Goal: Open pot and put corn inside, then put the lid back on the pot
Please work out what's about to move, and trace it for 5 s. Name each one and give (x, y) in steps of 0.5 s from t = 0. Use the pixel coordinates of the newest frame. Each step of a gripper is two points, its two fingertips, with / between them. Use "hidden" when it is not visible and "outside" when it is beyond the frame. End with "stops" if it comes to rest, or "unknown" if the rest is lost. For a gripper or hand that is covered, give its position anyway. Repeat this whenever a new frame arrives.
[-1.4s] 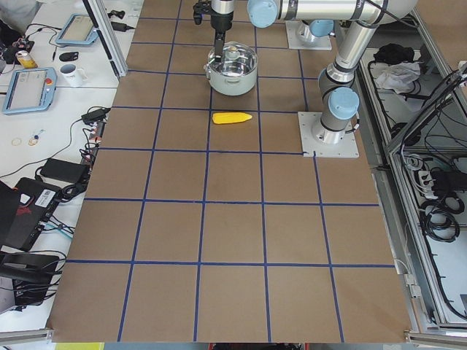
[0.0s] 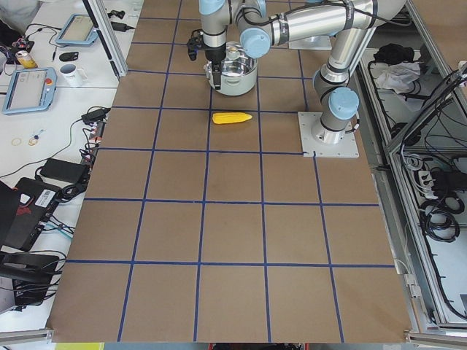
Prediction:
yellow corn cob: (231, 117) (231, 117) (231, 117) (231, 117) (232, 117) (234, 117) (231, 103) (225, 82) (228, 65) (232, 51) (234, 59)
glass pot lid: (233, 57) (233, 57) (233, 57) (231, 53) (226, 42) (220, 16) hidden hidden hidden hidden hidden
left gripper: (217, 90)/(217, 82) (219, 101)/(219, 94) (221, 113)/(221, 105) (222, 122)/(222, 114) (221, 125)/(221, 116) (222, 124)/(222, 116) (221, 109)/(220, 102) (216, 86)/(215, 79) (218, 68)/(217, 61) (221, 54)/(221, 48) (223, 61)/(223, 55)
right gripper: (230, 26)/(230, 20) (230, 35)/(230, 29) (230, 44)/(230, 38) (229, 47)/(229, 42) (225, 38)/(225, 33) outside outside outside outside outside outside

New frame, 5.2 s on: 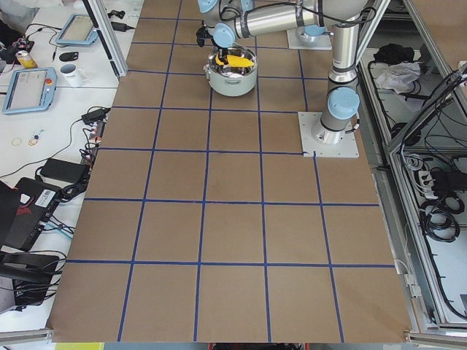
yellow corn cob: (234, 61) (233, 65) (231, 68) stops
left gripper: (224, 63)/(223, 58) (223, 64)/(223, 58) (223, 65)/(222, 58) (216, 65)/(215, 58) (203, 63)/(203, 56) (199, 62)/(199, 56) (197, 61)/(197, 55) (198, 66)/(199, 59) (200, 70)/(201, 64) (204, 75)/(205, 68) (208, 79)/(208, 72)

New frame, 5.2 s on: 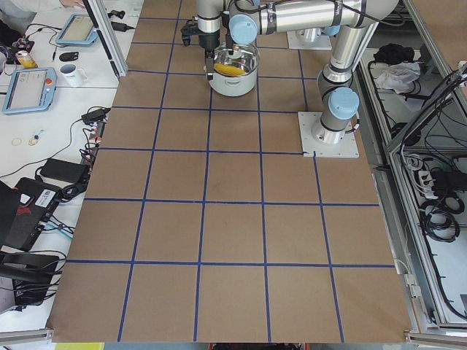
left gripper: (209, 80)/(209, 73) (209, 75)/(209, 69) stops
right gripper: (231, 54)/(231, 50) (231, 54)/(231, 50) (231, 55)/(231, 50) (231, 55)/(231, 51) (231, 55)/(231, 51) (231, 56)/(231, 51) (232, 57)/(232, 50) (227, 46)/(227, 40) outside outside outside

